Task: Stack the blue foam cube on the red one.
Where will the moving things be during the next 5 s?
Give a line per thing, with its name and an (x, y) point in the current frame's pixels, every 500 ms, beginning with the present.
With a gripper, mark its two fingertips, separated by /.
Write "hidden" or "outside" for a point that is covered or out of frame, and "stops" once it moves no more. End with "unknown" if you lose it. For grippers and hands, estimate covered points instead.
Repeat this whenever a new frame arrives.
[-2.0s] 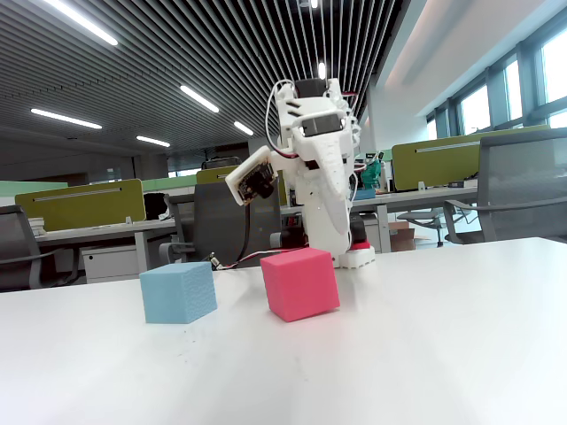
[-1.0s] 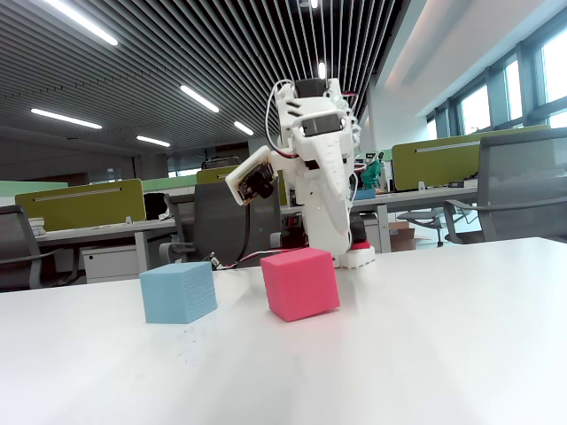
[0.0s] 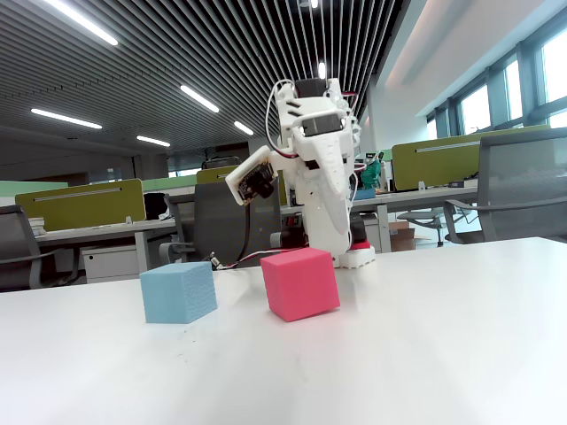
blue foam cube: (179, 292) (179, 292) (179, 292) (179, 292) (179, 292) (179, 292) (179, 292) (179, 292) (178, 290) (175, 288) (166, 264)
white robot gripper: (340, 198)/(342, 234) (304, 176)/(315, 209) (267, 154)/(288, 184) (204, 181)/(237, 198) (169, 225)/(204, 228) (157, 246)/(197, 243) (144, 252)/(198, 248) (142, 270)/(202, 260) (147, 284)/(203, 270) (154, 291)/(201, 273) (149, 270)/(193, 255)

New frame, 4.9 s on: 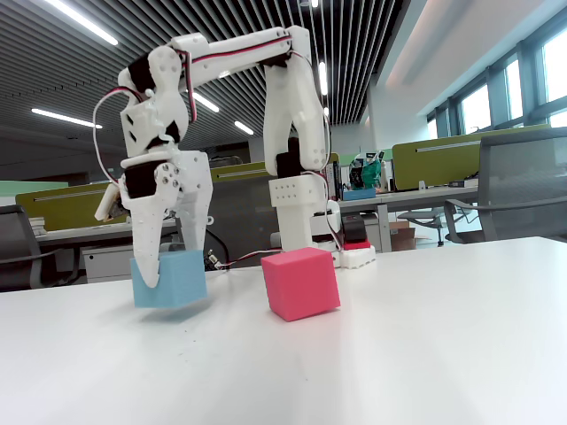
blue foam cube: (169, 279) (155, 205) (241, 166) (288, 205) (292, 225) (292, 228) (286, 225) (281, 228) stops
white robot gripper: (152, 287)/(195, 268) (137, 205)/(186, 202) (242, 160)/(259, 168) (291, 205)/(294, 203) (297, 228)/(299, 221) (297, 232)/(299, 224) (288, 229)/(292, 222) (283, 237)/(288, 229) (278, 231)/(288, 231) (279, 185)/(289, 206) (282, 122)/(286, 179)

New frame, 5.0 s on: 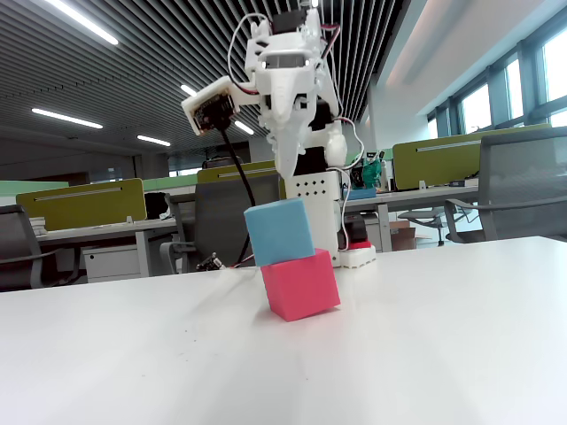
white robot gripper: (282, 122)/(286, 179) (302, 158)/(302, 206) (317, 187)/(313, 231) (318, 188)/(315, 233) (312, 185)/(312, 231) stops

